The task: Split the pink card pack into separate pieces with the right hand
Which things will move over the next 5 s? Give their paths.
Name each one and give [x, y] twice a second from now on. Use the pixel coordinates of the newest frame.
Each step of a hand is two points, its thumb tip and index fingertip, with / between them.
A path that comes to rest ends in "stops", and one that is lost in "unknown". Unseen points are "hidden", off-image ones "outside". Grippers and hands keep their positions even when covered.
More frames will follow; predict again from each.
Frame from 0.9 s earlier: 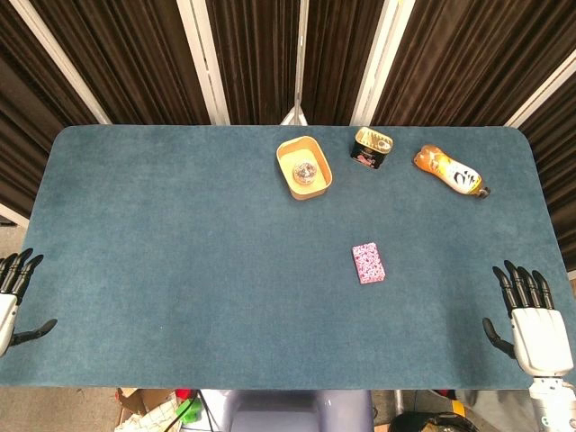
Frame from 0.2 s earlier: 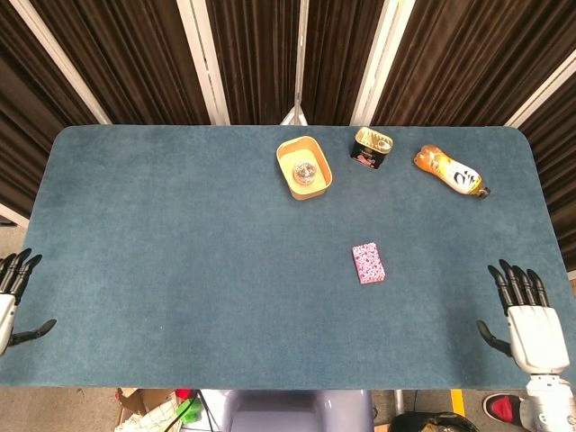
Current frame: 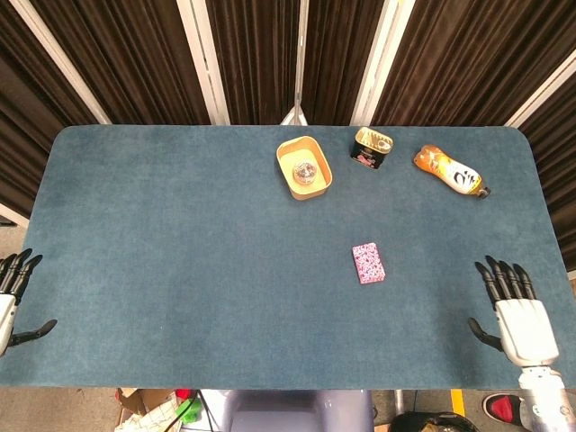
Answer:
pink patterned card stack: [368, 262] [368, 262] [368, 262] [368, 262] [368, 262] [368, 262] [368, 262] [370, 261] [384, 257] [400, 257] [408, 258]
right robot hand: [471, 319]/[476, 263] [428, 296]/[418, 242] [399, 291]/[382, 239] [381, 287]/[362, 238] [372, 285]/[354, 237] [369, 284]/[354, 239] [369, 283]/[356, 242] [370, 283]/[357, 241] [385, 279]/[373, 237] [400, 279]/[389, 236] [409, 282]/[398, 235]

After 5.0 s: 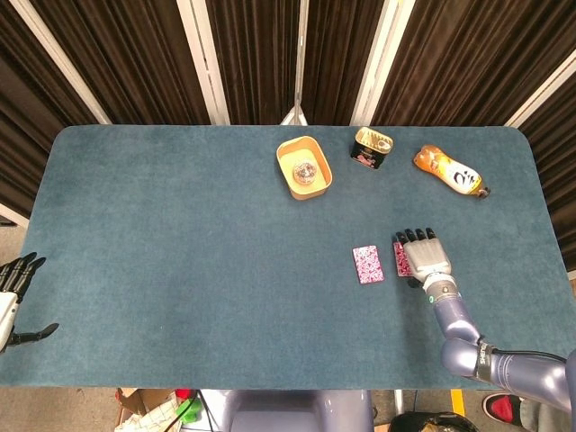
pink patterned card stack: [368, 265] [368, 265] [368, 265] [368, 265] [368, 265] [368, 265] [368, 265] [369, 267] [371, 268] [389, 267] [423, 292]
right robot hand: [409, 282]/[398, 235] [402, 281]/[389, 232] [384, 284]/[368, 237] [375, 286]/[359, 240] [373, 287]/[359, 246] [372, 286]/[359, 245] [373, 286]/[361, 245] [373, 288]/[362, 247] [374, 288]/[364, 247] [395, 288]/[386, 245] [427, 313]/[420, 270]

